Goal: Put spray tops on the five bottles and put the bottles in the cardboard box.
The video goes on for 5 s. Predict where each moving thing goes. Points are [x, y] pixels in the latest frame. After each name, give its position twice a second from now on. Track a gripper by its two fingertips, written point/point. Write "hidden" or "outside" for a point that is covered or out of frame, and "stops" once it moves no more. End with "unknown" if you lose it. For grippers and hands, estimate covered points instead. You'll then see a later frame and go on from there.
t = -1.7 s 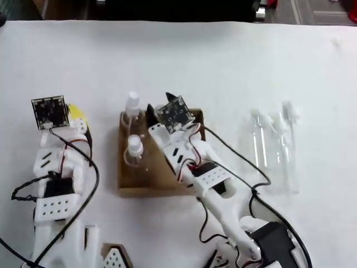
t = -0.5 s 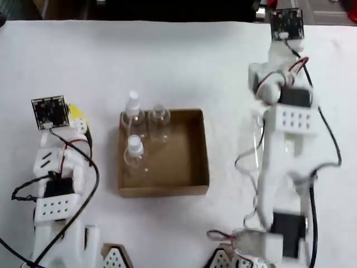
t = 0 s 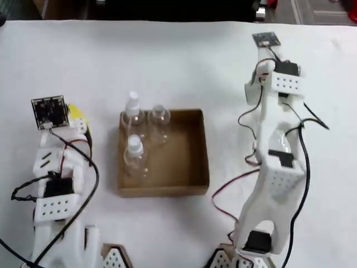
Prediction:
white spray top with tube: hidden hidden hidden hidden hidden hidden hidden hidden [204, 71] [169, 61] [147, 59]
right gripper: [257, 109]/[276, 111] [261, 113]/[279, 115] [266, 117]/[282, 119] [271, 121]/[284, 123] [272, 121]/[280, 123] [260, 79]/[271, 80] [238, 69]/[251, 68] [215, 59]/[231, 55] [188, 49]/[204, 44] [153, 40]/[167, 34] [131, 39]/[144, 33]

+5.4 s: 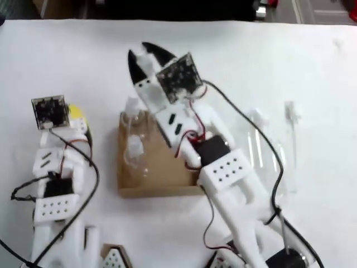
white spray top with tube: [147, 67] [148, 79] [152, 94] [154, 99] [155, 104] [157, 109] stops
left gripper: [65, 104]/[70, 103] [65, 104]/[70, 103] [65, 104]/[70, 103] [65, 104]/[70, 103] [65, 104]/[70, 103] [65, 104]/[70, 103] [66, 106]/[71, 105] [67, 107]/[72, 106] [69, 108]/[73, 108] [71, 109]/[75, 108] [73, 109]/[77, 108]
right gripper: [130, 49]/[142, 42] [133, 66]/[145, 59] [137, 78]/[148, 71] [177, 73]/[194, 68] [217, 68]/[240, 64] [257, 63]/[287, 60] [265, 83]/[292, 84] [274, 104]/[298, 107] [279, 122]/[301, 128] [271, 129]/[292, 135] [268, 132]/[288, 137]

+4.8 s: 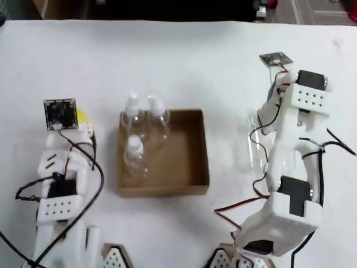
clear plastic bottle: [248, 144] [248, 144] [248, 144] [248, 144] [247, 144] [239, 143] [237, 142] [237, 140] [238, 140] [239, 140] [238, 133]
right gripper: [268, 132]/[289, 137] [267, 132]/[287, 137] [254, 135]/[275, 139] [251, 140]/[272, 143] [248, 145]/[268, 148] [232, 143]/[251, 144] [226, 138]/[246, 138] [223, 132]/[244, 131] [225, 129]/[245, 128] [229, 128]/[244, 128] [229, 116]/[241, 116]

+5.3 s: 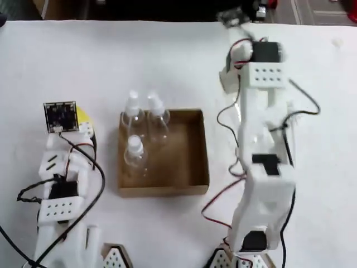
clear plastic bottle: [238, 122] [231, 114] [216, 104] [197, 105] [183, 107] [186, 110] [189, 114] [189, 115] stops
right gripper: [230, 98]/[242, 97] [211, 80]/[226, 75] [208, 84]/[223, 78] [189, 87]/[203, 81] [175, 90]/[188, 84] [182, 92]/[195, 87] [187, 94]/[199, 90] [184, 97]/[195, 93] stops

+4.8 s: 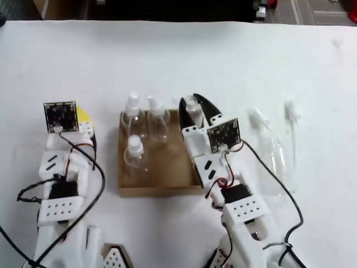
clear plastic bottle: [190, 117] [190, 117] [189, 118] [188, 121] [187, 123] [188, 125] stops
right gripper: [182, 97]/[194, 93] [182, 98]/[194, 94] [181, 100]/[192, 96] [179, 104]/[191, 100] [177, 107]/[189, 102] [177, 107]/[194, 99] [177, 107]/[202, 96] [185, 104]/[204, 95] [185, 118]/[205, 109] [186, 131]/[207, 123] [185, 140]/[206, 132]

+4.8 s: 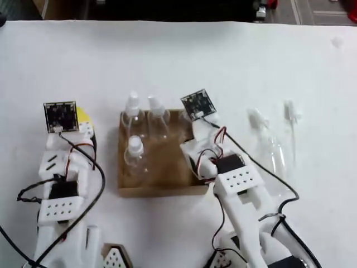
right gripper: [186, 140]/[208, 132] [184, 141]/[205, 133] [182, 142]/[202, 133] [182, 141]/[201, 132] [184, 136]/[203, 127] [190, 135]/[210, 127] [196, 134]/[216, 126] [209, 131]/[229, 124] [232, 123]/[251, 120] [255, 114]/[273, 116] [256, 115]/[273, 117]

